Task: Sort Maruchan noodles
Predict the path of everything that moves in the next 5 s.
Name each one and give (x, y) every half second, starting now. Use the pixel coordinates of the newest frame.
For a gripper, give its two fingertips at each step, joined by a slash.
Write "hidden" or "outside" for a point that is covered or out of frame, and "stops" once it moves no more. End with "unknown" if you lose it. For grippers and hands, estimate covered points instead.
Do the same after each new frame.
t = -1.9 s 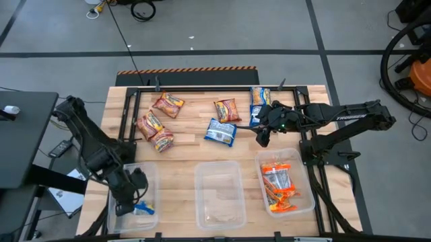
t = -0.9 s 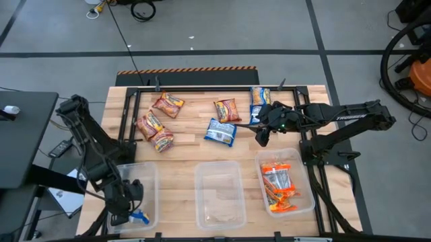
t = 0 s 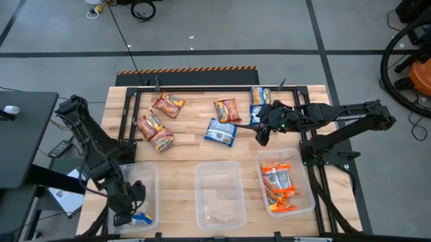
clear plastic container: (133, 198) (133, 198) (133, 198) (133, 198) (133, 198) (133, 197) (133, 202) (133, 207) (133, 208) (134, 201) (135, 195)
robot's left gripper: (128, 218)/(128, 218) (126, 218)/(126, 218) (128, 220)/(128, 220) (125, 220)/(126, 223) (138, 197)/(139, 200) (139, 202)/(140, 205) (142, 202)/(142, 205) (134, 218)/(134, 219) (131, 226)/(130, 227) (135, 205)/(135, 206) (133, 196)/(133, 197)
robot's right gripper: (250, 127)/(256, 116) (250, 127)/(256, 116) (250, 129)/(255, 118) (250, 129)/(255, 118) (250, 129)/(256, 118) (250, 130)/(256, 119) (250, 132)/(256, 121) (250, 133)/(256, 122) (244, 135)/(248, 123) (231, 137)/(234, 126) (227, 141)/(229, 133)

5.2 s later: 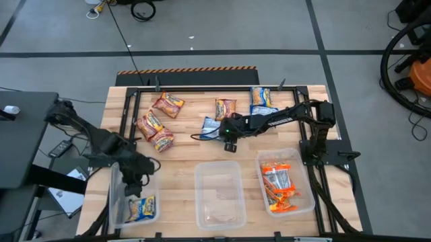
blue noodle packet: (216, 130) (215, 131) (216, 127) (215, 125) (214, 124) (203, 125) (174, 153) (141, 188) (140, 189) (139, 195) (138, 195)
robot's left gripper: (139, 196)/(139, 197) (175, 142)/(175, 144) (204, 123)/(207, 134) (211, 119)/(214, 132) (213, 122)/(214, 129) (208, 118)/(209, 122) (160, 161)/(160, 164) (143, 185)/(143, 187) (144, 184)/(144, 187) (134, 190)/(134, 199) (142, 186)/(139, 195)
robot's right gripper: (225, 136)/(227, 131) (217, 129)/(217, 129) (218, 122)/(218, 122) (215, 121)/(215, 121) (211, 122)/(212, 122) (220, 107)/(221, 102) (229, 118)/(230, 112) (225, 129)/(227, 123) (225, 128)/(228, 122) (226, 124)/(229, 118) (248, 113)/(256, 110)

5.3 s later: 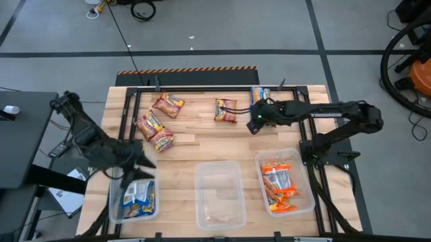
blue noodle packet: hidden (261, 117) (253, 118) (246, 119) (230, 135) (224, 142) (200, 146) (168, 151) (146, 164) (137, 179) (138, 181)
robot's left gripper: (156, 168)/(154, 177) (173, 132)/(173, 141) (178, 118)/(181, 126) (185, 120)/(188, 130) (206, 120)/(207, 136) (218, 132)/(216, 148) (217, 139)/(216, 145) (179, 137)/(179, 142) (125, 164)/(126, 169) (135, 170)/(136, 174) (136, 174)/(137, 178)
robot's right gripper: (253, 119)/(260, 114) (253, 120)/(255, 113) (254, 119)/(254, 116) (240, 115)/(240, 115) (221, 129)/(221, 129) (217, 139)/(216, 139) (214, 133)/(213, 130) (228, 113)/(226, 105) (224, 117)/(224, 109) (224, 127)/(224, 118) (224, 128)/(224, 120)

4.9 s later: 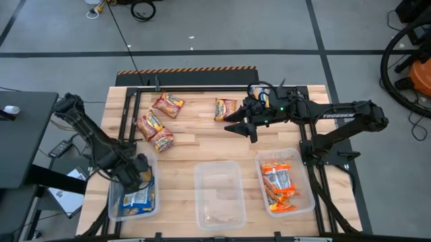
blue noodle packet: (139, 203) (140, 208) (141, 214) (142, 223) stops
blue noodle packet: (137, 196) (137, 201) (139, 208) (142, 217) (143, 220) stops
blue noodle packet: (139, 179) (138, 184) (139, 190) (141, 199) stops
blue noodle packet: (261, 98) (261, 98) (261, 98) (261, 98) hidden hidden hidden hidden (251, 97) (221, 92) (194, 140)
clear plastic container: (134, 187) (134, 192) (135, 197) (136, 204) stops
robot's left gripper: (137, 174)/(138, 178) (137, 179)/(137, 184) (134, 178)/(135, 182) (140, 197)/(140, 201) (139, 203)/(138, 207) (140, 206)/(139, 212) (133, 204)/(132, 215) (150, 179)/(150, 188) (163, 150)/(161, 160) (170, 116)/(175, 128) (181, 128)/(181, 142)
robot's right gripper: (224, 128)/(224, 120) (224, 129)/(224, 120) (224, 124)/(225, 116) (224, 127)/(225, 119) (224, 122)/(227, 114) (229, 119)/(233, 111) (250, 107)/(254, 98) (256, 107)/(258, 100) (256, 102)/(256, 101) (227, 87)/(227, 87) (201, 138)/(201, 137)

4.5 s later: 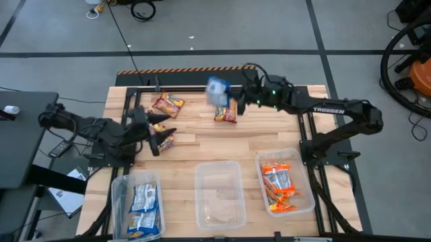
blue noodle packet: (219, 92) (193, 144) (181, 147) (170, 151) (159, 154) (151, 171) (145, 186) (144, 189) (143, 192) (143, 196) (143, 198)
robot's left gripper: (171, 116)/(176, 128) (181, 129)/(179, 143) (178, 154)/(170, 167) (180, 156)/(176, 165) (168, 155)/(165, 160) (154, 173)/(152, 180) (151, 184)/(150, 190) (151, 187)/(150, 193) (149, 180)/(150, 189) (132, 197)/(132, 208) (135, 226)/(135, 234)
robot's right gripper: (225, 90)/(225, 90) (199, 140)/(199, 140) (175, 157)/(175, 157) (174, 151)/(174, 149) (177, 143)/(175, 131) (191, 158)/(188, 144) (207, 165)/(204, 149) (224, 209)/(219, 194) (231, 226)/(227, 209) stops

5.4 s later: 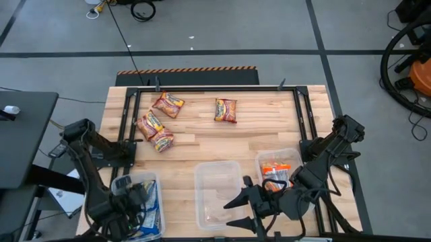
robot's left gripper: (138, 196)/(140, 202) (142, 214)/(143, 221) (137, 204)/(138, 210) (137, 200)/(139, 206) (138, 201)/(139, 202) (135, 203)/(136, 203) (135, 204)/(136, 212) (154, 166)/(156, 172) (156, 127)/(162, 135) (164, 132)/(170, 140) (168, 131)/(178, 139)
robot's right gripper: (227, 224)/(224, 208) (230, 227)/(227, 211) (230, 227)/(228, 211) (231, 226)/(229, 210) (231, 226)/(229, 210) (231, 226)/(229, 211) (235, 231)/(232, 215) (210, 194)/(210, 183) (204, 139)/(207, 128) (209, 110)/(215, 98) (216, 111)/(222, 96)

